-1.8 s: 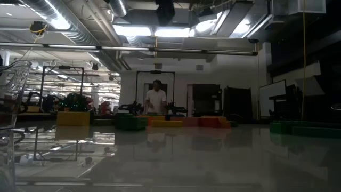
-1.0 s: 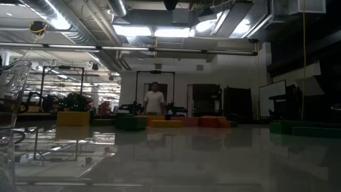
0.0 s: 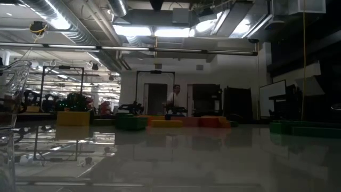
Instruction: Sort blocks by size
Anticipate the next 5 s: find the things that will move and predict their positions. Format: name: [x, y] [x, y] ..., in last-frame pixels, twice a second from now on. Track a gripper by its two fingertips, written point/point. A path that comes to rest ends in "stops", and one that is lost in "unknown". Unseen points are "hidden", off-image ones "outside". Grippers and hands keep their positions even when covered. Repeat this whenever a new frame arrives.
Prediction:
robot's right gripper: outside [214, 13]/[217, 24] outside outside outside outside outside outside outside outside outside

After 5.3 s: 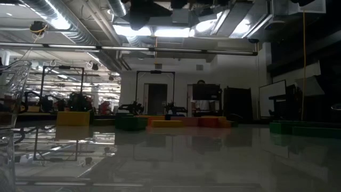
robot's left gripper: [169, 9]/outside [155, 14]/outside [155, 24]/[154, 9] [155, 24]/[154, 9] [155, 27]/[155, 14] [154, 38]/[156, 28] [143, 65]/[148, 59] [128, 92]/[134, 91] [121, 110]/[126, 111] [120, 110]/[125, 111] [117, 111]/[121, 113]

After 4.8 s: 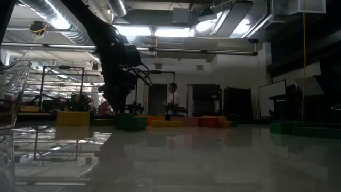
robot's left gripper: [117, 111]/[122, 112] [116, 116]/[120, 118] [120, 118]/[123, 119] [123, 116]/[127, 117] [161, 94]/[165, 87] [214, 29]/[214, 16] [224, 2]/outside outside outside outside outside
robot's right gripper: outside outside outside outside outside/[289, 13] [234, 27]/[243, 27] [219, 5]/[226, 7] outside outside outside outside

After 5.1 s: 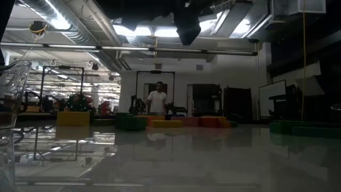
robot's left gripper: outside outside [215, 0]/outside [215, 5]/outside [202, 50]/[201, 33] [161, 99]/[167, 95] [150, 104]/[156, 103] [146, 112]/[151, 114] [145, 119]/[150, 122] [150, 117]/[154, 120] [151, 115]/[153, 116]

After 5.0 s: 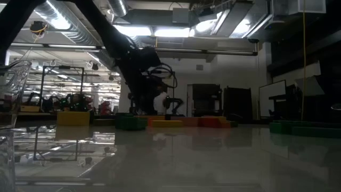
robot's left gripper: [151, 115]/[153, 116] [162, 80]/[164, 76] [182, 38]/[180, 29] outside outside outside [180, 18]/outside [174, 41]/[163, 20] [147, 88]/[138, 81] [133, 107]/[125, 106] [123, 109]/[131, 103]
robot's right gripper: outside [317, 1]/[298, 23] [211, 8]/[210, 12] outside outside outside outside/[246, 2] outside outside outside outside

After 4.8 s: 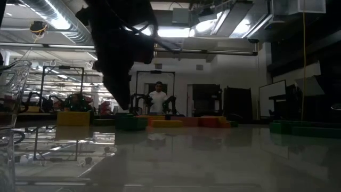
green rectangular block: [132, 123] [132, 123] [132, 123] [132, 123] [133, 123] [117, 88] [93, 36] hidden hidden hidden hidden
robot's left gripper: [127, 108]/[127, 103] [124, 109]/[136, 104] [121, 109]/[135, 103] [128, 119]/[143, 114] [128, 128]/[141, 126] [129, 112]/[134, 106] outside outside outside outside [89, 56]/[91, 52]

